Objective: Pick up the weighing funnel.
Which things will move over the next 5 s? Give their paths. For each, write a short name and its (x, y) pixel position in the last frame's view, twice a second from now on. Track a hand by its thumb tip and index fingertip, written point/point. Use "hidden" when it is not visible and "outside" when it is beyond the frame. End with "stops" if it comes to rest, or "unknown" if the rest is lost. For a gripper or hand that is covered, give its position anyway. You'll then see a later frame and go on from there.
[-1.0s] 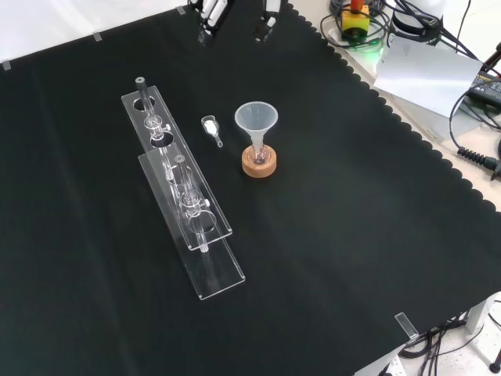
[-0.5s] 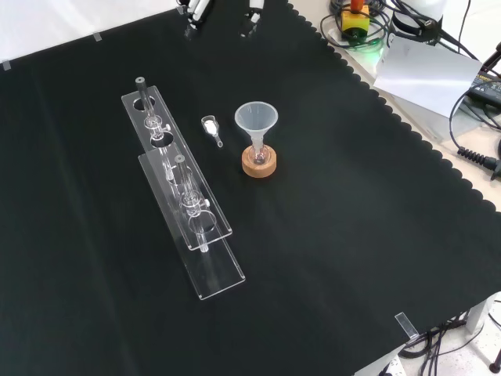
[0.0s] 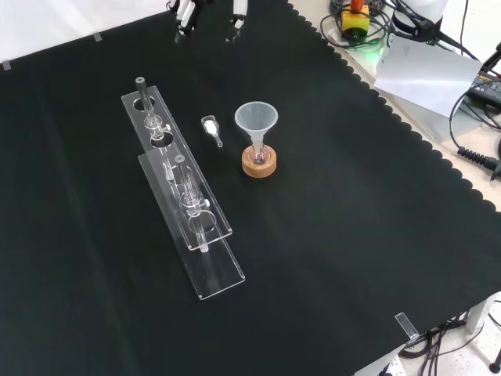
white and black five-fingered robot hand: (229, 41)/(177, 42) (219, 66)/(175, 70) (217, 92)/(176, 97) (219, 103)/(180, 108) (223, 110)/(185, 115) (225, 114)/(186, 119) (225, 117)/(188, 123) (225, 120)/(189, 125) (225, 124)/(190, 128) stops

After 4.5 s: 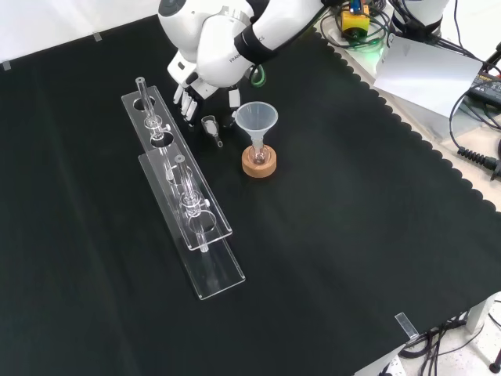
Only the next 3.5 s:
small glass weighing funnel with white powder: (211, 129) (211, 129) (211, 129) (211, 129) (211, 129) (211, 129) (209, 125) (206, 119)
white and black five-fingered robot hand: (224, 126)/(193, 129) (223, 126)/(193, 130) (222, 127)/(194, 130) (221, 127)/(195, 130) (221, 127)/(196, 131) (221, 128)/(196, 131) (219, 123)/(195, 127) (217, 118)/(192, 121)

